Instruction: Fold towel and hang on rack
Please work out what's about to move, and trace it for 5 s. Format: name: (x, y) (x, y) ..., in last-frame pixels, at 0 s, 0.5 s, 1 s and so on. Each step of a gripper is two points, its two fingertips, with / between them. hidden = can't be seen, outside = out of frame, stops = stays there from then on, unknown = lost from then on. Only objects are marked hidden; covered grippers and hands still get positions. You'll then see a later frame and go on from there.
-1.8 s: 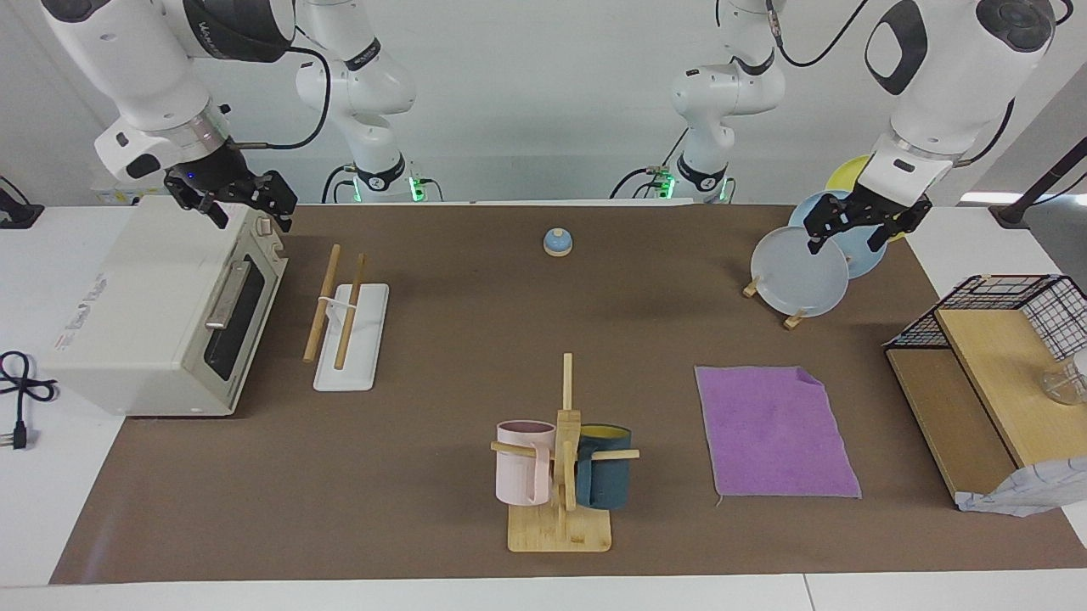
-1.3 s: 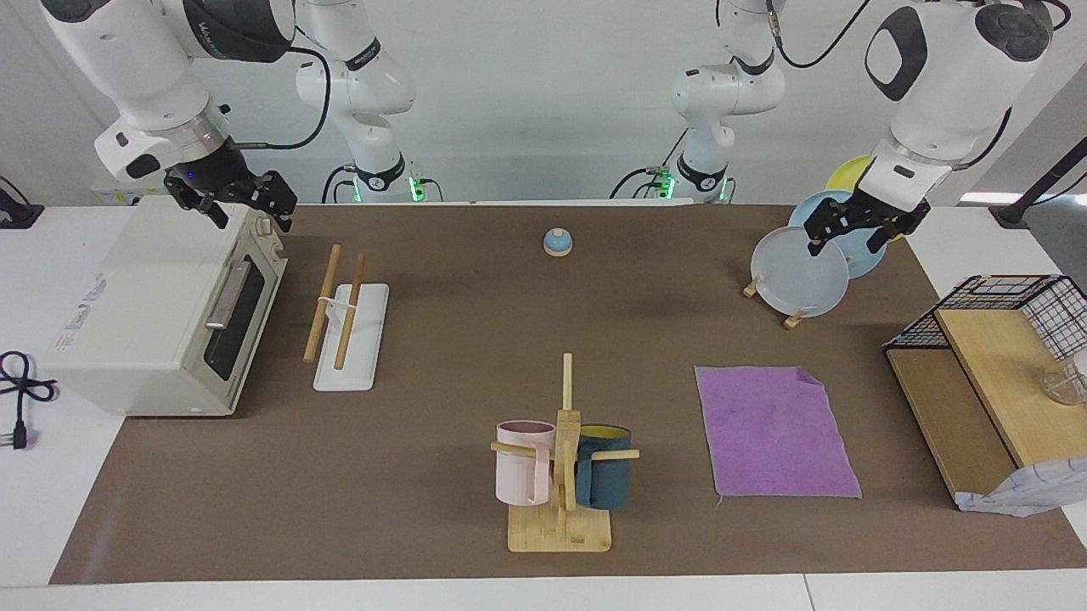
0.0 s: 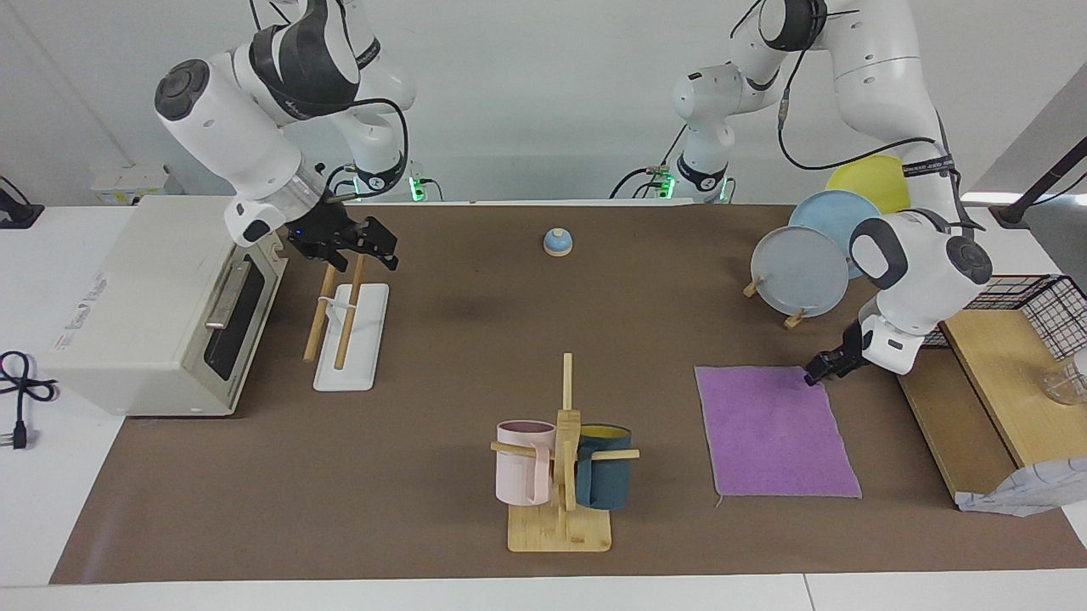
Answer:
purple and gray towel: (774, 431) (774, 431) (774, 431) (774, 431) (753, 428) (734, 426) stops
robot's left gripper: (811, 383)/(839, 374) (812, 384)/(834, 377) (818, 382)/(820, 382) (821, 383)/(821, 382) (790, 376)/(791, 376) (691, 376)/(691, 376) (696, 373)/(707, 372) (726, 364)/(768, 362) (714, 375)/(750, 376) (721, 378)/(740, 379) (735, 380)/(736, 380)
robot's right gripper: (343, 267)/(390, 265) (429, 282)/(465, 285) (462, 287)/(494, 293) (478, 288)/(506, 297) (494, 292)/(520, 303) (496, 292)/(521, 303) (505, 290)/(530, 301) stops

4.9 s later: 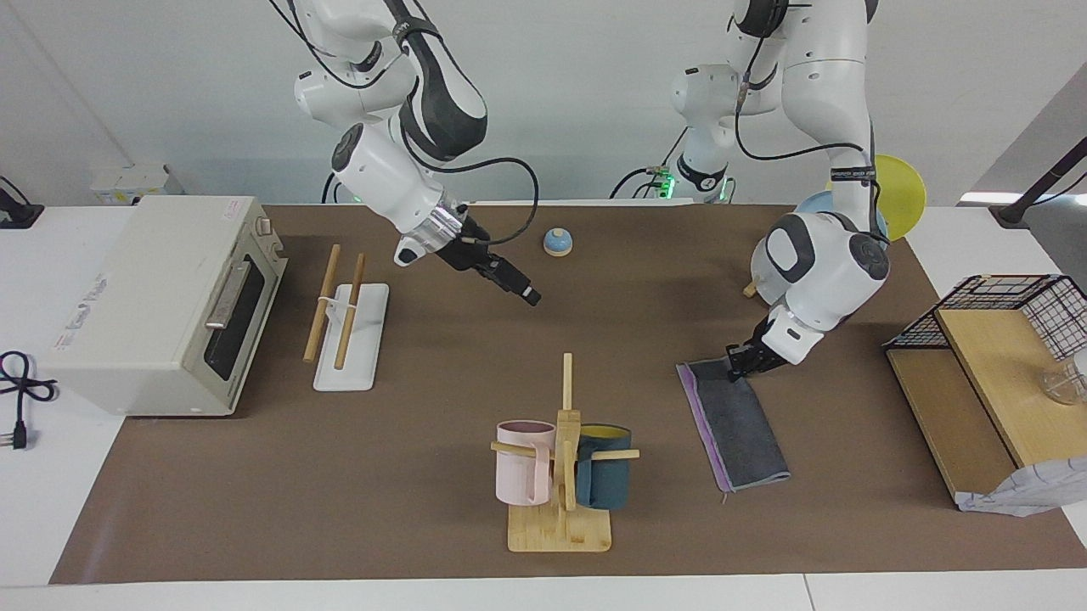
purple and gray towel: (734, 426) (743, 418) (718, 365) (668, 328) (640, 319) (620, 316) (618, 317) (617, 317) (615, 317) (579, 322) (526, 327)
robot's left gripper: (734, 380)/(734, 380) (747, 376)/(747, 376) (732, 340)/(733, 339) (679, 306)/(679, 306) (633, 295)/(633, 294) (626, 292)/(626, 291) (626, 292)/(626, 292) (626, 293)/(626, 292) (626, 294)/(624, 289) (655, 310)/(657, 280) (755, 312)/(782, 293)
robot's right gripper: (511, 288)/(535, 300) (511, 288)/(534, 301) (512, 287)/(533, 303) (547, 278)/(554, 302) (592, 266)/(593, 294) (602, 270)/(601, 300) (616, 292)/(617, 322) (623, 306)/(624, 313) (623, 309)/(623, 310) (590, 309)/(591, 309) (468, 306)/(469, 306)

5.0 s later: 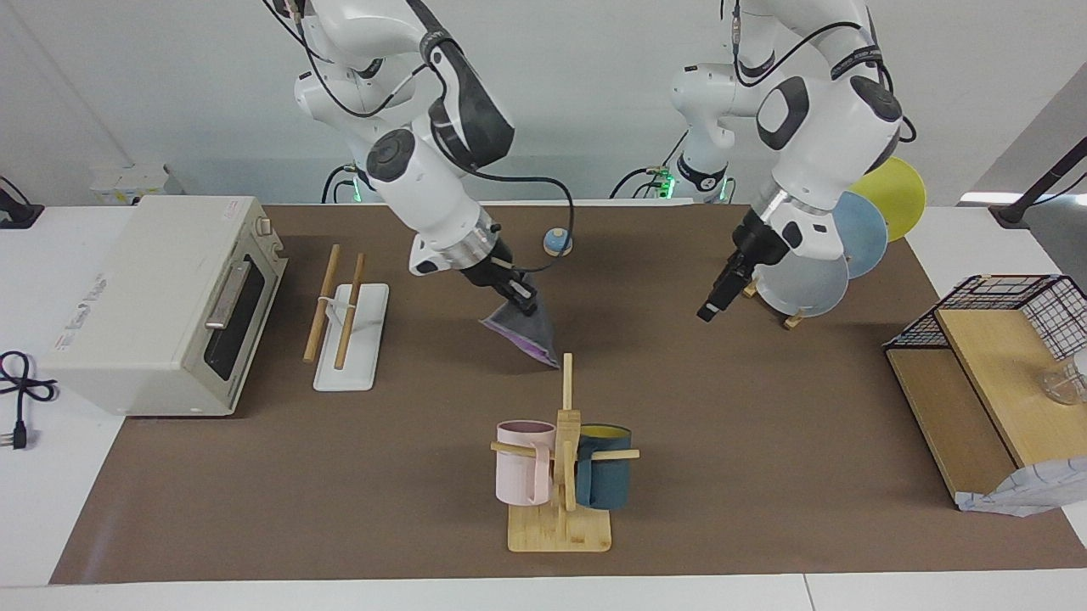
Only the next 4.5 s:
purple and gray towel: (525, 328) (375, 305) (323, 290) (321, 290) (348, 300) stops
robot's left gripper: (757, 312)/(784, 293) (795, 274)/(847, 269) (811, 253)/(865, 249) stops
robot's right gripper: (466, 305)/(467, 306) (341, 281)/(342, 281) (298, 276)/(299, 276) (289, 277)/(292, 277) (263, 273)/(301, 276) (235, 252)/(290, 253) (235, 220)/(294, 220) (234, 222)/(295, 223) (229, 235)/(290, 237) (234, 240)/(294, 241)

